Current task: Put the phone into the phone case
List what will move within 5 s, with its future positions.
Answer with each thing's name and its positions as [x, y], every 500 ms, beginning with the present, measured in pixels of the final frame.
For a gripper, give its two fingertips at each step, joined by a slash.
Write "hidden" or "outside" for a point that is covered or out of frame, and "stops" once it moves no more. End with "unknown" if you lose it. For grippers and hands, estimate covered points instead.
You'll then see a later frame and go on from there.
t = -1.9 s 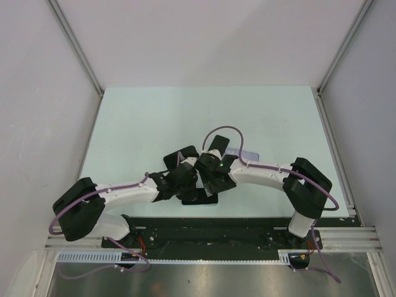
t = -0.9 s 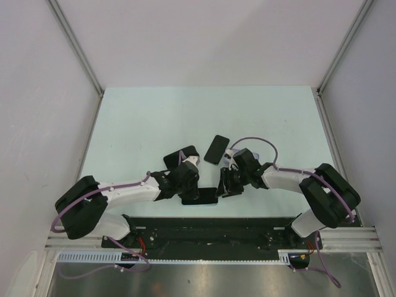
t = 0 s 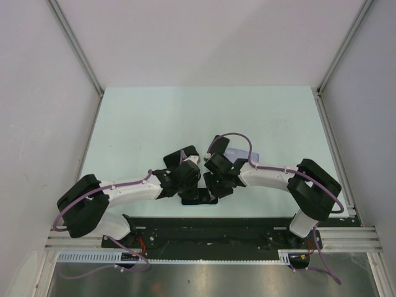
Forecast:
robot's left gripper: [196, 195]/[197, 195] [196, 195]/[197, 195] [199, 193]/[200, 193] [208, 191]/[208, 191] [207, 192]/[207, 192] [202, 192]/[202, 192] [205, 194]/[205, 194] [207, 194]/[207, 194] [208, 195]/[208, 195] [208, 195]/[208, 195] [216, 199]/[216, 199]
robot's right gripper: [211, 198]/[220, 196] [216, 188]/[224, 188] [215, 190]/[218, 190] [215, 192]/[218, 191] [216, 192]/[219, 192] [211, 191]/[223, 191] [212, 187]/[216, 187] [215, 187]/[223, 188] [218, 189]/[223, 190] [217, 192]/[218, 193] [216, 193]/[218, 193]

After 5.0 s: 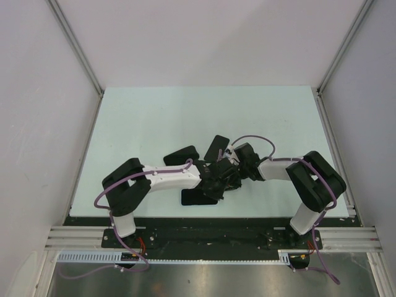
robot's left gripper: [217, 200]/[217, 200] [213, 198]/[213, 198] [175, 193]/[182, 192] [173, 197]/[183, 197] [179, 197]/[187, 197] [179, 194]/[187, 195] [182, 173]/[197, 176] [192, 164]/[207, 167] [222, 152]/[234, 154] [226, 151]/[236, 153] [222, 160]/[233, 162]
robot's right gripper: [216, 193]/[218, 193] [214, 193]/[216, 193] [212, 193]/[214, 193] [212, 192]/[214, 193] [212, 193]/[214, 193] [213, 191]/[215, 191] [230, 174]/[250, 176] [251, 166]/[268, 173] [252, 155]/[267, 164] [247, 149]/[260, 157] [239, 161]/[255, 166]

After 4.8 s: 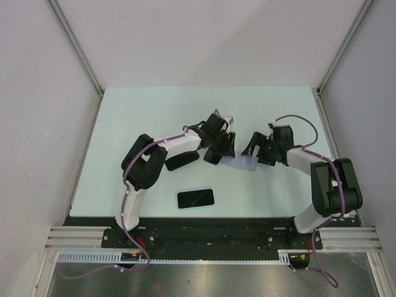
lavender phone case: [239, 160] [234, 175] [232, 183] stops
black phone: [217, 149] [217, 149] [217, 149] [217, 149] [217, 150] [225, 152] [226, 153] [226, 153] [223, 153] [221, 153] [224, 150]
robot's left gripper: [225, 155]/[235, 157] [216, 176]/[227, 179] [213, 172]/[227, 175] [202, 147]/[214, 148] [207, 151]/[217, 151] [220, 159]/[230, 160] [222, 162]/[233, 163] [211, 138]/[221, 138] [213, 142]/[222, 142] [208, 144]/[218, 145] [222, 135]/[226, 136]
robot's right gripper: [242, 154]/[257, 160] [234, 175]/[250, 179] [236, 174]/[253, 179] [227, 154]/[243, 160] [220, 141]/[233, 149] [216, 136]/[229, 144] [220, 140]/[233, 147] [233, 151]/[248, 158] [220, 158]/[234, 165] stops

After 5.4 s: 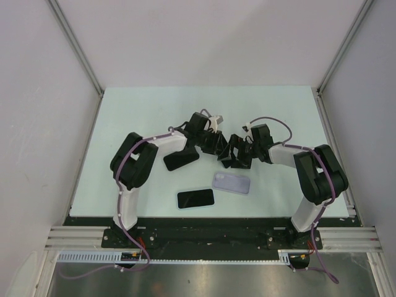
black phone: [223, 151] [217, 147] [201, 149] [185, 158] [181, 160] [183, 160] [190, 157] [221, 153] [234, 167] [236, 179] [232, 182]
robot's left gripper: [222, 155]/[226, 155] [220, 155]/[220, 155] [205, 145]/[205, 146] [185, 163]/[186, 163] [187, 163]/[188, 163] [188, 162]/[189, 163] [186, 160]/[195, 166] [184, 156]/[198, 164] [192, 162]/[206, 167] [208, 176]/[223, 181] [212, 180]/[227, 184]
robot's right gripper: [219, 159]/[232, 166] [222, 160]/[235, 166] [226, 152]/[235, 154] [208, 169]/[213, 165] [200, 166]/[202, 164] [196, 164]/[196, 164] [203, 161]/[203, 161] [232, 154]/[232, 154] [246, 174]/[246, 175] [246, 183]/[246, 184] [243, 183]/[243, 183]

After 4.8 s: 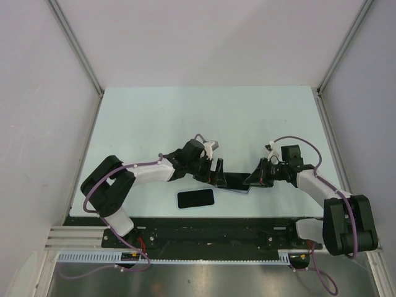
lavender phone case: [231, 183] [231, 183] [225, 183] [215, 181] [209, 180] stops
black phone: [233, 181] [231, 182] [225, 182] [215, 180] [209, 179] stops
robot's left gripper: [212, 180]/[226, 184] [215, 177]/[229, 180] [210, 175]/[226, 178] [203, 170]/[212, 173] [211, 177]/[211, 177] [211, 175]/[211, 175] [208, 176]/[208, 176] stops
robot's right gripper: [244, 183]/[244, 183] [241, 184]/[241, 184] [237, 185]/[237, 186] [226, 183]/[226, 183] [219, 182]/[221, 183] [215, 181]/[223, 182] [217, 182]/[228, 180] [231, 175]/[242, 176] [224, 185]/[226, 186] [224, 187]/[225, 187] [224, 183]/[231, 183]

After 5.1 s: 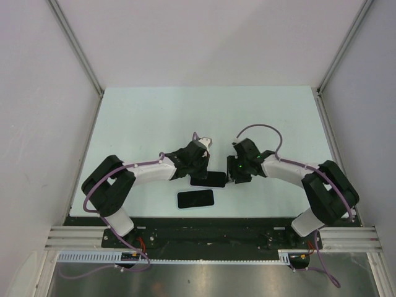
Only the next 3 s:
robot's left gripper: [206, 175]/[206, 175] [206, 175]/[206, 175] [207, 176]/[207, 176] [209, 175]/[209, 175] [194, 168]/[200, 169] [179, 160]/[197, 166] [177, 162]/[195, 167]
robot's right gripper: [226, 181]/[235, 181] [223, 174]/[227, 176] [225, 175]/[226, 176] [224, 176]/[225, 176] [225, 172]/[230, 172] [233, 166]/[248, 167] [238, 167]/[253, 169]

